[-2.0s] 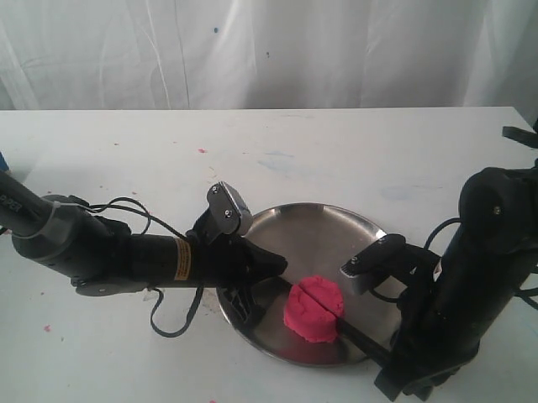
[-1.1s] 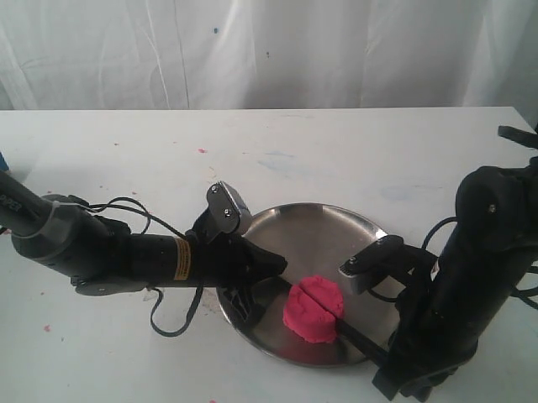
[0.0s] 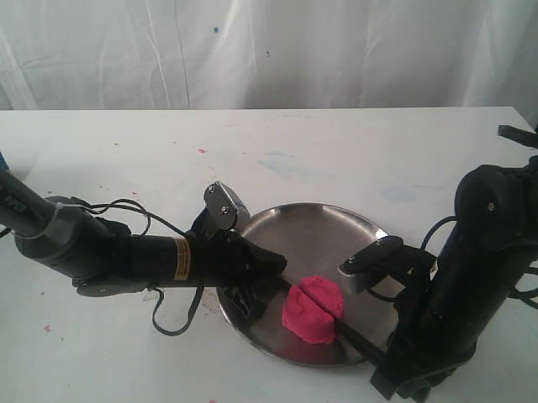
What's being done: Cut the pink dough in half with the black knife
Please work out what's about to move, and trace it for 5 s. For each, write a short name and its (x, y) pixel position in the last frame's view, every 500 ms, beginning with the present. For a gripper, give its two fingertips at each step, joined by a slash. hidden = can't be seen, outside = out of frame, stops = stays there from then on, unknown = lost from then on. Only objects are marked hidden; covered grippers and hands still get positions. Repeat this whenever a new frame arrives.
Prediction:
black knife: (337, 322) (337, 320) (337, 318) (336, 316) (340, 312) (343, 308) (329, 310) (310, 312) (334, 285) (359, 257) (368, 251)
pink dough half: (307, 317) (307, 317) (307, 317) (307, 317) (307, 317) (307, 317) (299, 320) (289, 324) stops
pink dough half: (323, 298) (323, 298) (323, 298) (323, 298) (326, 293) (329, 289) (336, 286) (344, 285) stops
robot's left gripper: (284, 271)/(286, 273) (281, 239)/(282, 241) (230, 129)/(232, 132) (148, 230)/(151, 232) (173, 210)/(175, 213) stops
robot's right gripper: (395, 394)/(407, 383) (395, 396)/(406, 385) (394, 395)/(406, 384) (393, 394)/(405, 384) (392, 394)/(403, 384) (390, 380)/(403, 371) (402, 373)/(416, 365) (357, 383)/(369, 375) (352, 376)/(365, 368) (377, 293)/(392, 289) (384, 314)/(399, 311)

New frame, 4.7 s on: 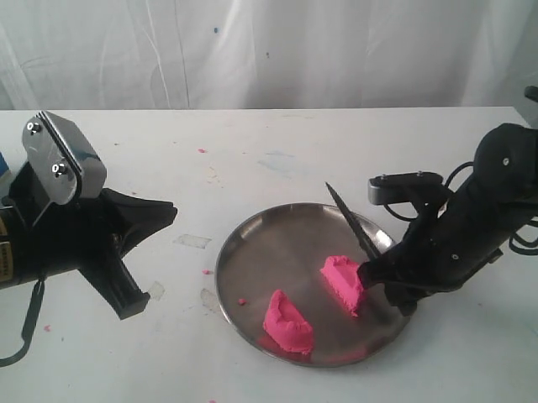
black knife: (368, 246) (368, 254) (368, 260) (372, 261) stops
robot's left gripper: (172, 211)/(175, 214) (172, 211)/(175, 214) (172, 211)/(175, 214) (172, 211)/(175, 214) (172, 211)/(175, 214) (167, 215)/(169, 218) (167, 215)/(169, 218) (167, 215)/(169, 218) (167, 215)/(169, 218) (167, 215)/(169, 218) (154, 206)/(157, 209)
robot's right gripper: (385, 300)/(399, 297) (384, 315)/(398, 312) (383, 314)/(398, 311) (374, 310)/(400, 305) (393, 286)/(419, 277) (485, 232)/(485, 232) outside outside outside outside outside

